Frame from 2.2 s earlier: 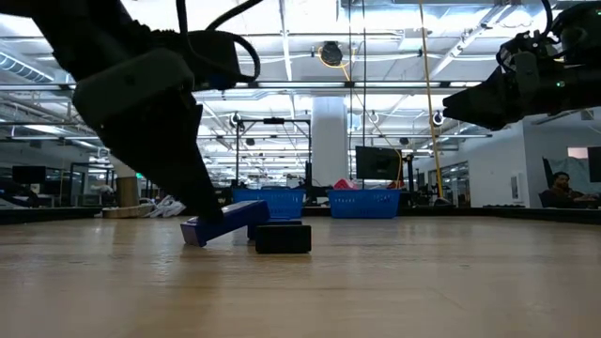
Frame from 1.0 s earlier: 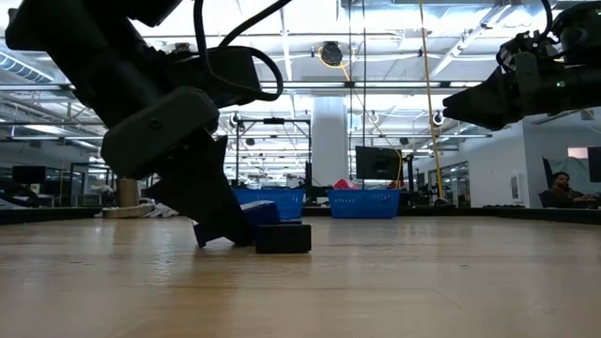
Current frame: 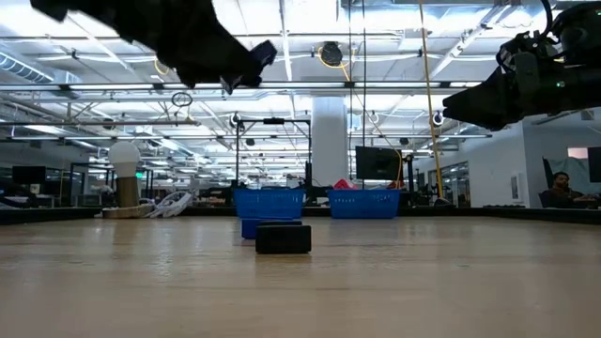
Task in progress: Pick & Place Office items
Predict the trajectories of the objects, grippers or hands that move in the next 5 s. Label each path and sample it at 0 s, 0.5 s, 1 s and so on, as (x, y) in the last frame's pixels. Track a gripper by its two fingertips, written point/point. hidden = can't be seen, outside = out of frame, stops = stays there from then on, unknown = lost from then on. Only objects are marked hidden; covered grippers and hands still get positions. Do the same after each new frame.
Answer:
dark blue stapler: (249, 66) (241, 75) (245, 107) (246, 133) (247, 158) (251, 185) hidden hidden hidden hidden hidden
robot's left gripper: (259, 75)/(260, 65) (253, 79)/(256, 68) (256, 115)/(263, 107) (278, 145)/(288, 140) (259, 161)/(271, 156) (258, 187)/(271, 182) (255, 188)/(270, 183) (256, 188)/(269, 184) (270, 160)/(281, 154) (278, 116)/(288, 108) (282, 112)/(290, 105)

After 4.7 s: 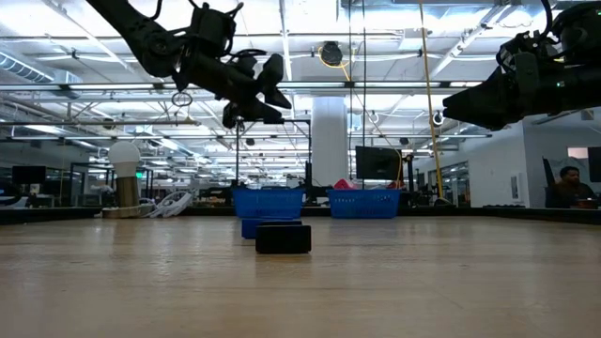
small blue box: (266, 228) (266, 228) (266, 228) (266, 228) (276, 226) (292, 221) stops
robot's left gripper: (281, 112)/(290, 105) (284, 112)/(292, 104) (312, 90)/(322, 77) (289, 141)/(287, 129) (285, 190)/(280, 190) (290, 215)/(285, 222) (275, 212)/(295, 215) (293, 204)/(321, 187) (304, 195)/(304, 202) (314, 223)/(317, 230) (302, 222)/(327, 210)

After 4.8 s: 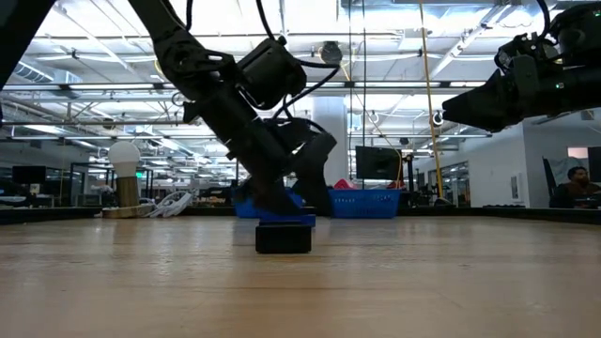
small blue box: (294, 221) (294, 221) (295, 221) (297, 220) (302, 215) (308, 183) (316, 118) (313, 104) (286, 124) (259, 159) (258, 180)
robot's left gripper: (297, 224)/(323, 217) (302, 185)/(312, 178) (290, 204)/(286, 212) (288, 221)/(287, 228) (297, 220)/(299, 221) (311, 188)/(313, 188) (320, 102)/(323, 96) (311, 109)/(314, 102) (290, 118)/(296, 113) (252, 158)/(261, 153) (262, 182)/(272, 178)

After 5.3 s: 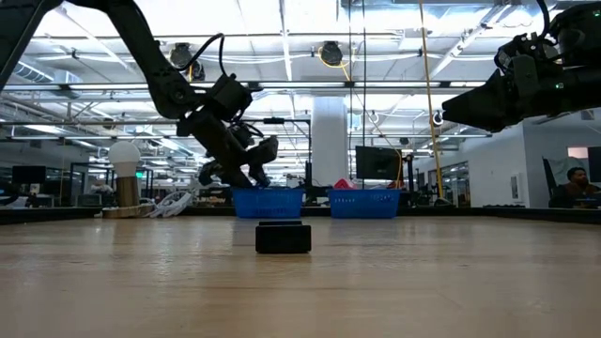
black stapler: (283, 238) (283, 238) (283, 238) (283, 238) (283, 238) (290, 235) (294, 227) (304, 226) (307, 226) (307, 224) (292, 220)
robot's left gripper: (257, 186)/(267, 183) (252, 186)/(269, 181) (289, 139)/(299, 125) (317, 72)/(309, 42) (277, 124)/(270, 101) (281, 217)/(261, 218) (271, 219)/(309, 202) (315, 156)/(337, 130) (323, 174)/(315, 184) (309, 224)/(318, 236) (300, 231)/(334, 214)

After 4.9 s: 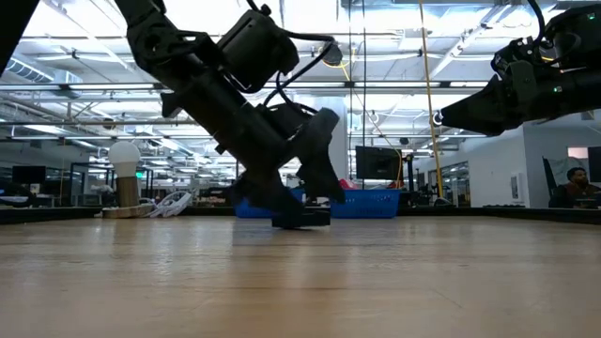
black stapler: (300, 219) (262, 224) (239, 225) (237, 225) (226, 225) (216, 225) (212, 224) (212, 224) (212, 224) (231, 176) (254, 117)
robot's left gripper: (293, 232)/(326, 220) (322, 182)/(344, 164) (240, 227)/(265, 227) (237, 231)/(266, 224) (219, 201)/(229, 197) (182, 214)/(220, 199) (194, 213)/(233, 198) (190, 231)/(225, 226) (192, 230)/(219, 228) (222, 219)/(231, 221) (269, 99)/(278, 94)

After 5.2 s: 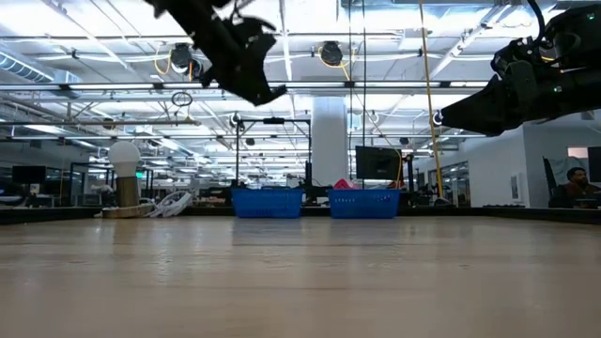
black stapler: (263, 94) (270, 164) hidden hidden hidden hidden hidden hidden hidden hidden hidden
robot's left gripper: (261, 101)/(271, 98) (269, 178)/(279, 175) (274, 188)/(284, 185) (275, 183)/(294, 177) (228, 101)/(240, 90) (191, 88)/(194, 70) (167, 86)/(162, 62) (162, 82)/(150, 55) (162, 85)/(151, 68) stops

